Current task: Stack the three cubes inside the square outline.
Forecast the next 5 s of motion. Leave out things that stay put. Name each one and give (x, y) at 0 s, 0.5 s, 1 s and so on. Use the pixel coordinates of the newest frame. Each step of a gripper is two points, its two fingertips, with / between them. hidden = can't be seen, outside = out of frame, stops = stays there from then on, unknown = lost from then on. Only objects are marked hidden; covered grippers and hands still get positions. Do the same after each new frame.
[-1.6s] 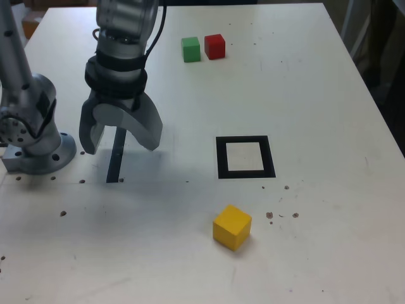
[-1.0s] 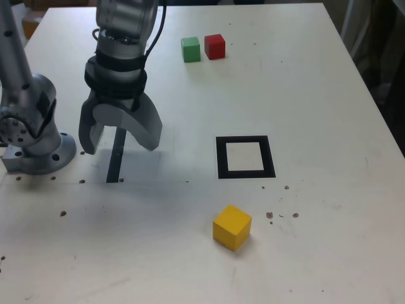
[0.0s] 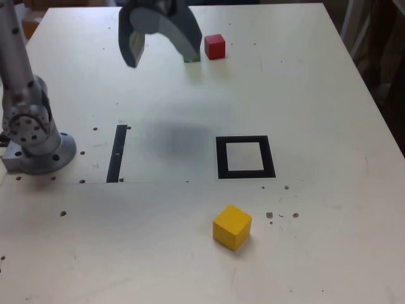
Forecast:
gripper: (195, 74)/(140, 60) (221, 28)/(169, 19) (247, 8)/(203, 10) outside/(202, 8) outside/(209, 6) outside/(209, 7) outside/(222, 19) (206, 22)/(213, 38) (210, 34)/(218, 48) (213, 44)/(221, 54) (216, 50)/(221, 58)

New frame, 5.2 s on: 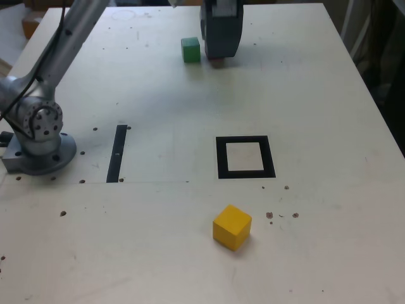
red cube: (215, 47) (216, 47) (220, 41) (234, 51) (249, 61) (248, 74) (232, 106) (241, 136) (240, 142) (240, 148) (242, 150)
gripper: (217, 51)/(222, 58) (218, 51)/(221, 57) (224, 46)/(225, 51) (233, 50)/(225, 54) (260, 62)/(243, 63) (258, 88)/(238, 86) (229, 120)/(209, 119) (252, 152)/(232, 150) (249, 154)/(229, 151) (263, 161)/(230, 157) (275, 159)/(225, 153)

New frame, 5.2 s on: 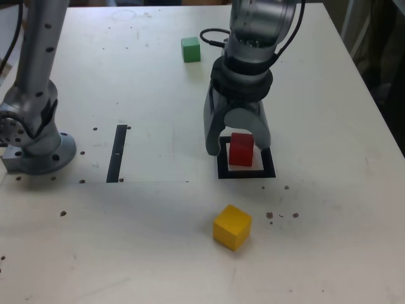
yellow cube: (232, 227) (232, 227) (232, 227) (232, 227) (232, 227) (233, 228) (229, 226) (220, 222) (215, 215) stops
gripper: (270, 151)/(216, 146) (274, 147)/(216, 140) (237, 166)/(176, 137) (254, 222)/(198, 181) (254, 255)/(205, 217) (238, 250)/(214, 233) (226, 230)/(216, 224) (220, 225)/(214, 221) (269, 230)/(206, 196) (238, 214)/(173, 193) (250, 237)/(184, 215)

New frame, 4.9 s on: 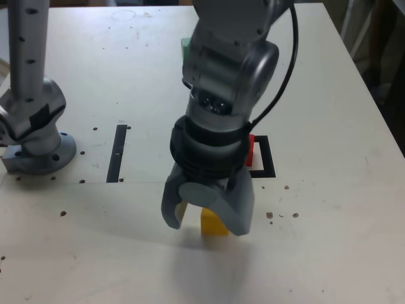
yellow cube: (216, 216) (216, 216) (216, 216) (212, 216) (207, 217) (208, 198) (240, 132) (245, 117) (242, 125) (243, 130) (243, 132)
gripper: (250, 236)/(183, 214) (245, 241)/(181, 219) (234, 236)/(187, 224) (230, 229)/(193, 220) (219, 230)/(195, 225) (217, 210)/(198, 207) (247, 145)/(229, 143) (251, 129)/(234, 127) (248, 136)/(231, 134) (248, 143)/(231, 140) (252, 145)/(233, 141)

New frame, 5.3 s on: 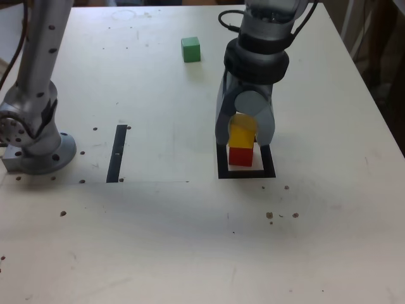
green cube: (190, 49) (190, 49) (190, 49) (190, 49) (190, 49) (190, 49) (190, 49) (190, 49) (194, 43) (200, 33) (206, 22)
gripper: (253, 143)/(232, 140) (280, 147)/(225, 137) (273, 101)/(215, 93) (245, 58)/(193, 54) (225, 39)/(181, 38) (216, 42)/(177, 41) (210, 50)/(178, 50) (196, 55)/(180, 55) (194, 58)/(186, 59) (195, 58)/(188, 59) (207, 29)/(199, 29)

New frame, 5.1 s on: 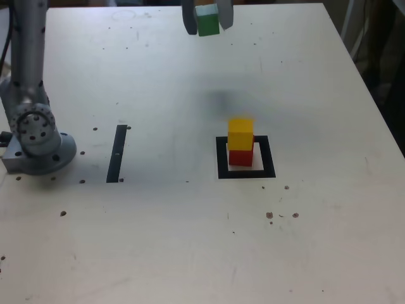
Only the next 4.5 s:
green cube: (208, 20) (217, 49) (219, 72) (226, 90) (236, 102) (240, 106) (241, 111) stops
gripper: (210, 31)/(202, 31) (219, 58)/(210, 58) (219, 82)/(208, 82) (228, 106)/(218, 105) (234, 112)/(224, 111) (243, 119)/(229, 117) (250, 126)/(228, 123) (284, 127)/(225, 119) (283, 121)/(223, 114) (279, 115)/(218, 108)

